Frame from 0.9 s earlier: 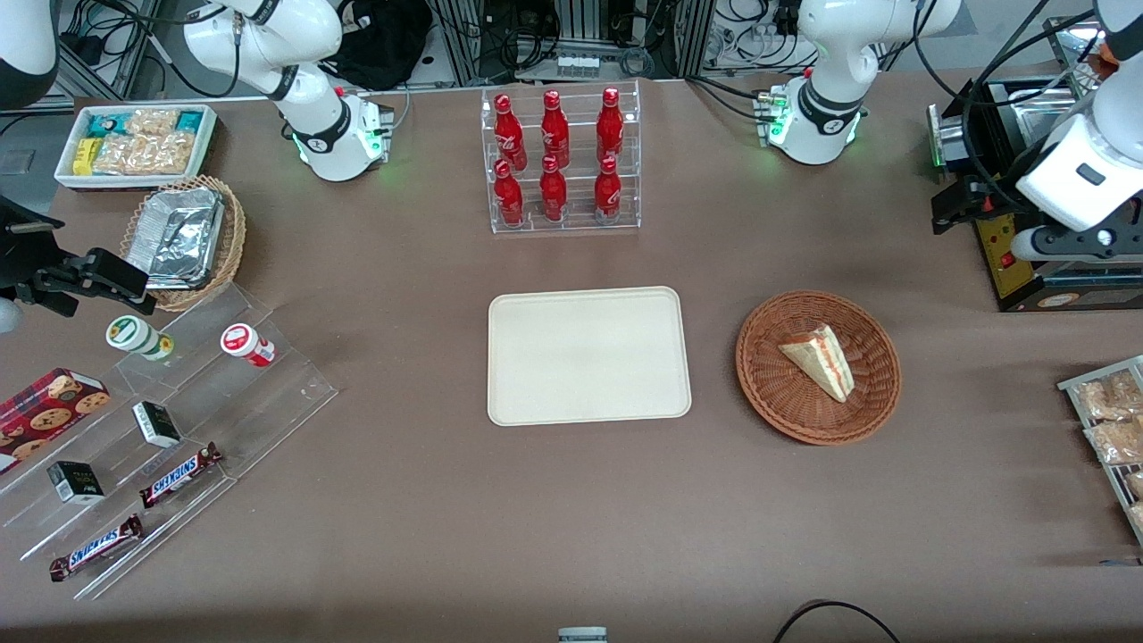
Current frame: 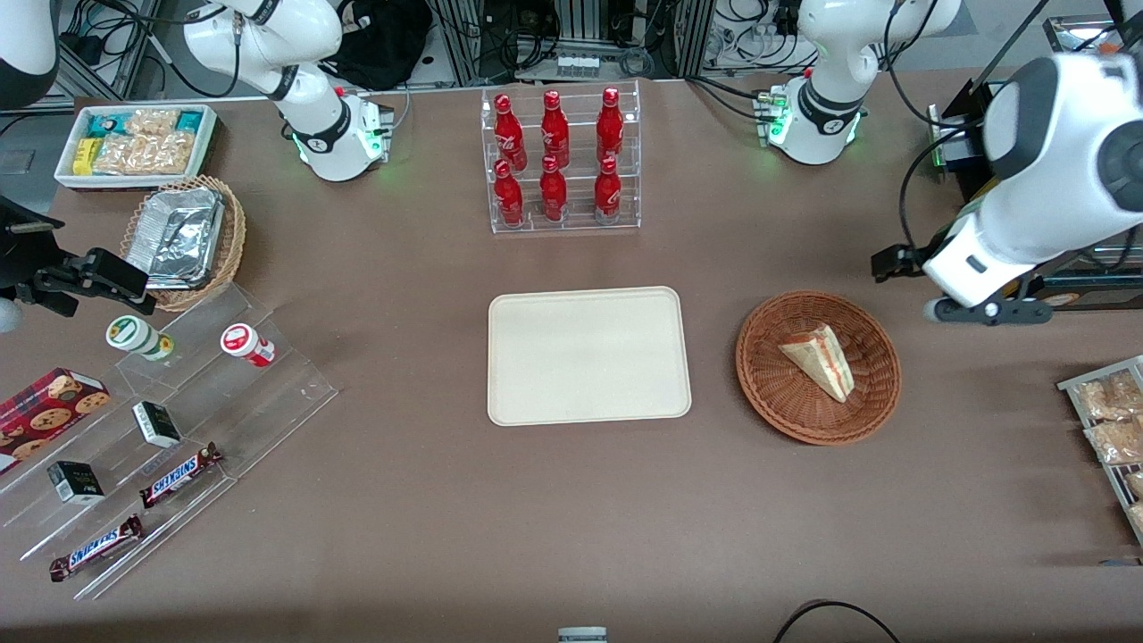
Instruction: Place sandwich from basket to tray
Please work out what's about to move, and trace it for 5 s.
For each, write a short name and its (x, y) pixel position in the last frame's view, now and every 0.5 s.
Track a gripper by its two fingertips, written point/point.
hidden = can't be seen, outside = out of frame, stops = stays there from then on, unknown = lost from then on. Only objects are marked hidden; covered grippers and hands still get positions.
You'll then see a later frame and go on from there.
wrapped triangular sandwich: (820, 361) (820, 361) (820, 361) (820, 361) (820, 361) (820, 361) (820, 361) (813, 357) (776, 358) (738, 359) (656, 362)
gripper: (881, 276)/(944, 276) (849, 306)/(905, 306) (835, 322)/(885, 306) (829, 344)/(863, 311) (824, 357)/(847, 317) (817, 367)/(837, 327) (810, 366)/(827, 334) (821, 340)/(827, 332) (818, 320)/(824, 315) (739, 328)/(747, 325) (655, 334)/(663, 332)

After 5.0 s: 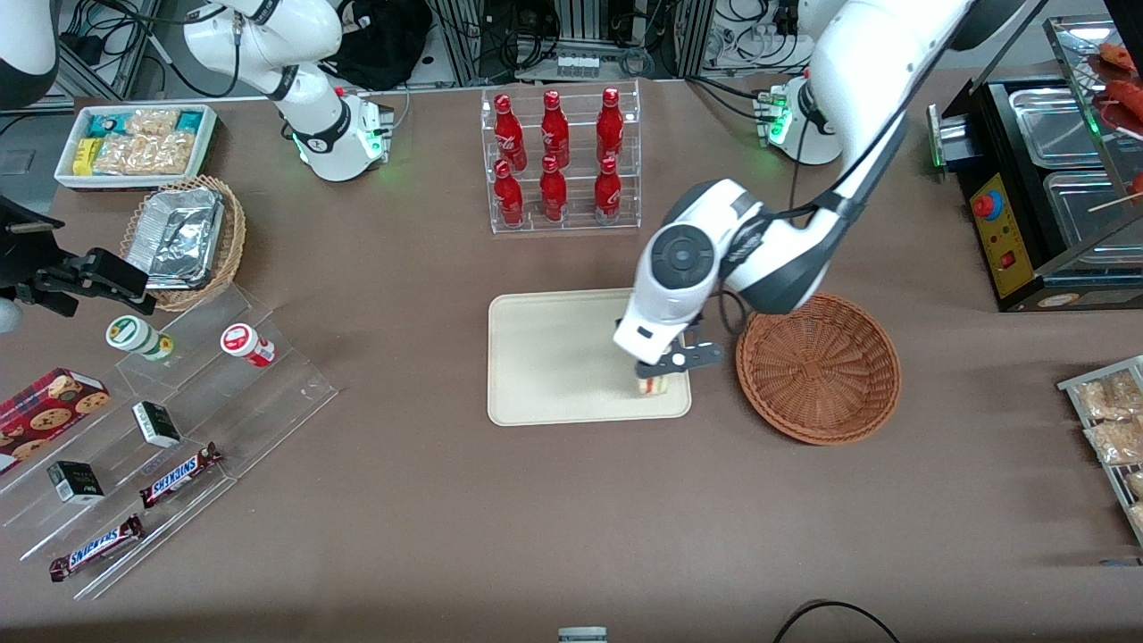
wrapped triangular sandwich: (650, 363) (600, 359) (588, 356) stops
gripper: (649, 334)/(657, 332) (601, 334)/(609, 332) (590, 333)/(597, 331) (583, 337)/(595, 334) (566, 343)/(612, 330) (615, 346)/(666, 327) (695, 361)/(748, 336) (770, 348)/(827, 325) (807, 314)/(870, 299) (863, 275)/(930, 270) (927, 242)/(999, 238)

